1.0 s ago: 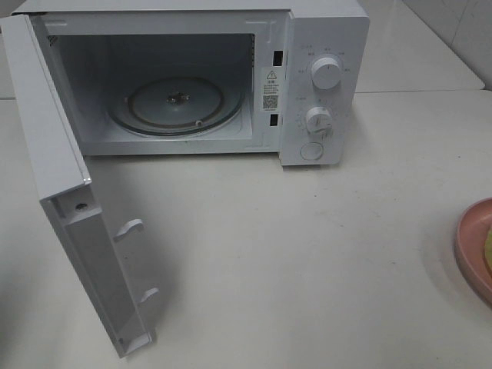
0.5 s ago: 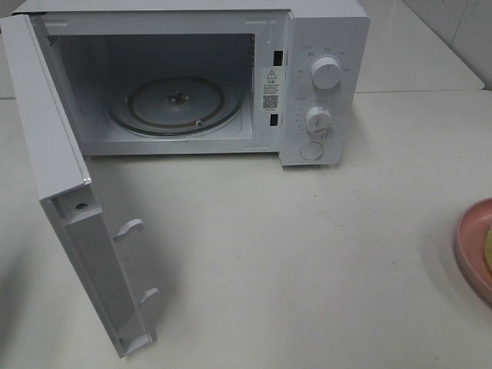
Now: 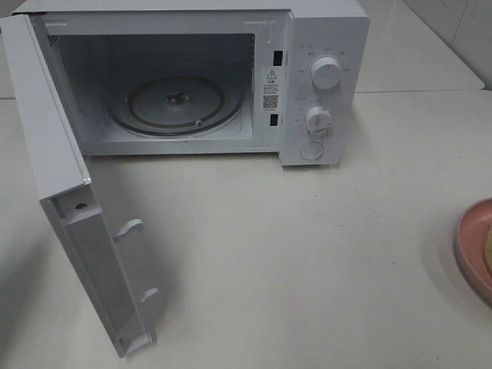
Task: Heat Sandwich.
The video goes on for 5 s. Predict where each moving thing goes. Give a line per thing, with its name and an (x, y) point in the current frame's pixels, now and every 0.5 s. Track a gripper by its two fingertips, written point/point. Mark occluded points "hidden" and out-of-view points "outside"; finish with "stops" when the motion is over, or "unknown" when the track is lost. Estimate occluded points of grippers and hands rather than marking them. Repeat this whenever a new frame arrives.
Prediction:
white microwave door: (72, 174) (83, 169) (134, 141) (157, 111) (159, 102) (160, 96) stops
black robot gripper: outside (31, 140)/(40, 188) (99, 133)/(108, 179) (152, 118)/(175, 157) (191, 95)/(224, 128) (220, 80)/(259, 110) (234, 77)/(274, 106) (240, 77)/(281, 105) (236, 118)/(270, 145) (247, 170)/(274, 184) (168, 210)/(207, 210)

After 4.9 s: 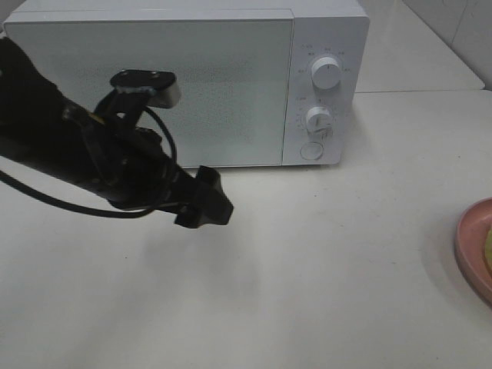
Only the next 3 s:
black robot gripper: (198, 211)/(230, 213) (48, 203)/(118, 198) outside outside outside outside outside

